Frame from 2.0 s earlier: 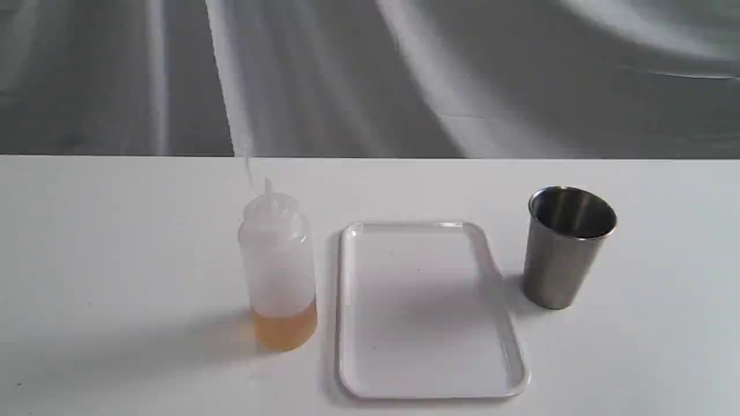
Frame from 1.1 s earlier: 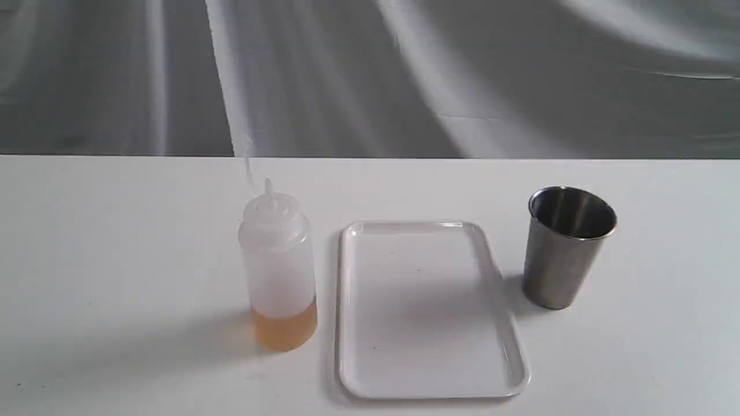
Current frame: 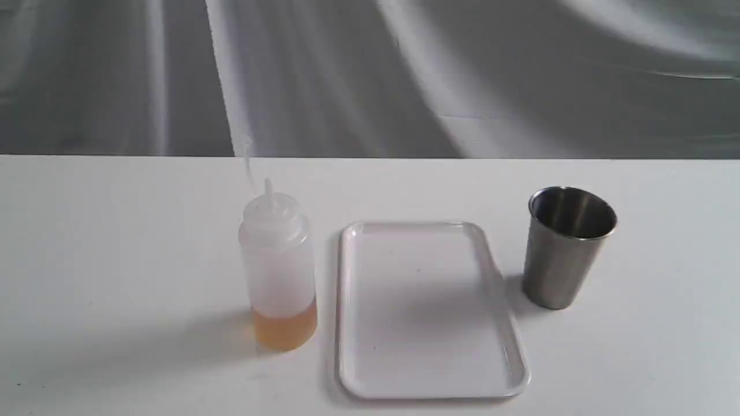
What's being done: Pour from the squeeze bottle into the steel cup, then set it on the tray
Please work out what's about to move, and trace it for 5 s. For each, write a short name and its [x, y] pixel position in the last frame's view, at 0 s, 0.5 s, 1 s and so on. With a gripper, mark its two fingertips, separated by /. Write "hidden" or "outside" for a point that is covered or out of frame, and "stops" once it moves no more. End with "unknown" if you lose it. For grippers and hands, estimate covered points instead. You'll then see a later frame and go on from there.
robot's right gripper: outside outside outside outside outside outside outside outside [405, 152]/[407, 150] [333, 227]/[425, 166] [273, 281]/[363, 207]

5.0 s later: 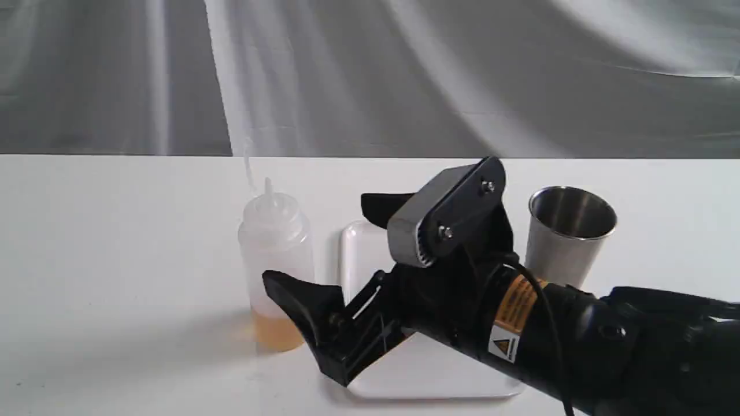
translucent squeeze bottle with amber liquid: [279, 273] [279, 273] [279, 273] [279, 273] [279, 273] [279, 273] [279, 273] [278, 271] [276, 270] [278, 266] [279, 217]
robot's right gripper: [273, 281]/[363, 207] [247, 300]/[330, 226] [253, 274]/[331, 211] [244, 276]/[318, 214] [242, 276]/[312, 218] [243, 289]/[311, 235] [236, 292]/[303, 239] [239, 306]/[304, 252] [234, 301]/[299, 248] [246, 291]/[289, 256] [241, 265]/[285, 230]

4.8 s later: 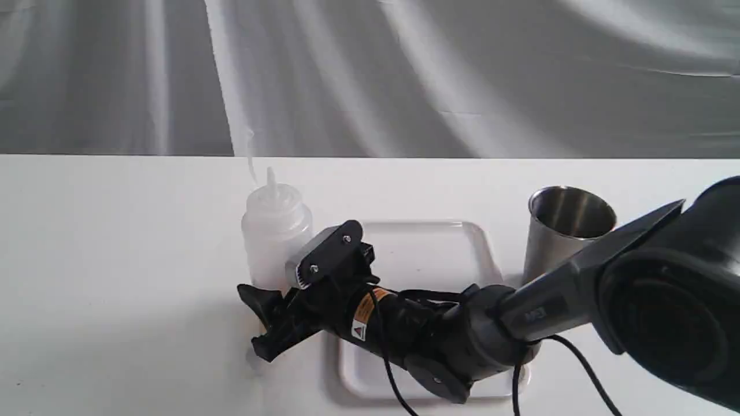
translucent squeeze bottle with amber liquid: [281, 262] [277, 149] [284, 46] [338, 0] [416, 0] [530, 0] [639, 25] [711, 64] [726, 104] [736, 132] [739, 151]
robot's right gripper: [246, 289]/[288, 254] [232, 207]/[281, 172] [229, 81]/[290, 40] outside outside outside [602, 23]/outside [673, 86]/outside [702, 154]/outside [726, 158]/outside outside

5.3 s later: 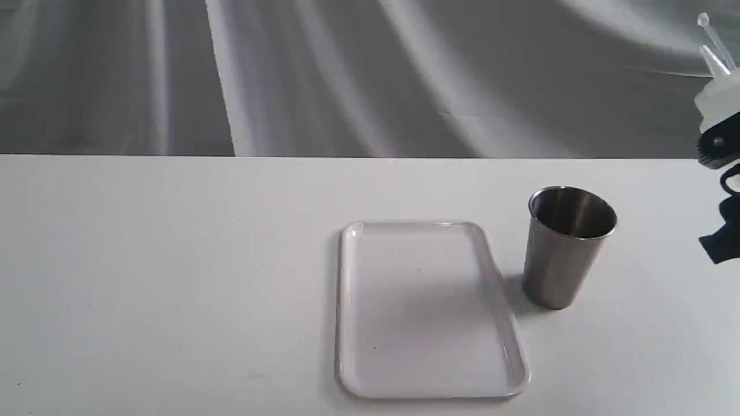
translucent squeeze bottle with amber liquid: [739, 162] [731, 171] [721, 178] [713, 181] [715, 184] [715, 180] [711, 165] [711, 170] [700, 160] [688, 155] [681, 155]
robot's right gripper: outside [739, 217]/outside outside outside outside outside outside outside outside outside/[731, 107] outside/[731, 100]

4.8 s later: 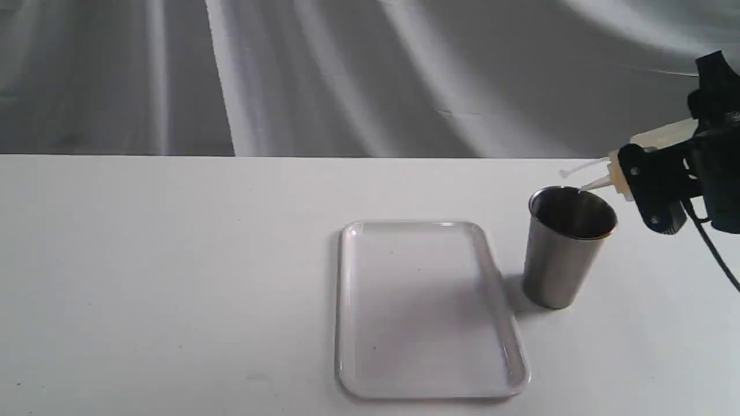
translucent squeeze bottle with amber liquid: [681, 155] [682, 155] [682, 156] [682, 154] [681, 152] [684, 157] [690, 158] [688, 154] [699, 102] [687, 36] [649, 0]
robot's right gripper: outside/[732, 99] outside/[731, 100] outside/[731, 100] outside/[733, 99] outside/[735, 101] outside outside outside [712, 148]/outside [630, 45]/[708, 0] outside

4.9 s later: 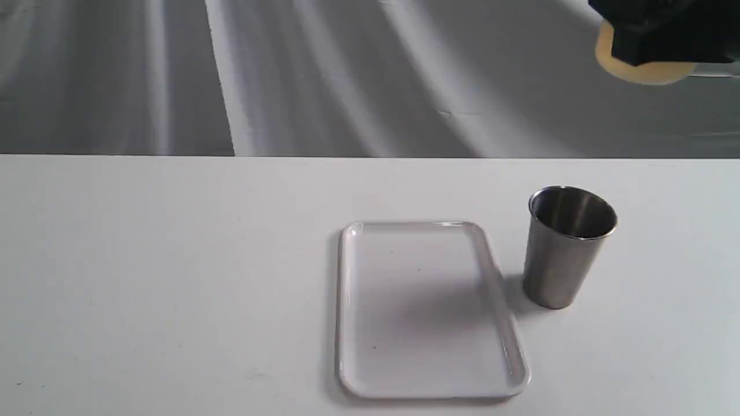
translucent squeeze bottle with amber liquid: [647, 0] [653, 0] [589, 0] [488, 43] [438, 84] [424, 125] [416, 167] [407, 209] [408, 228] [409, 243] [411, 257]
robot's right gripper: outside outside outside [421, 47]/[481, 31] [377, 102]/[429, 86] [365, 176]/[412, 159] [354, 232]/[393, 196] [363, 241]/[404, 203] [362, 252]/[403, 215] [365, 267]/[405, 230] [365, 274]/[405, 239]

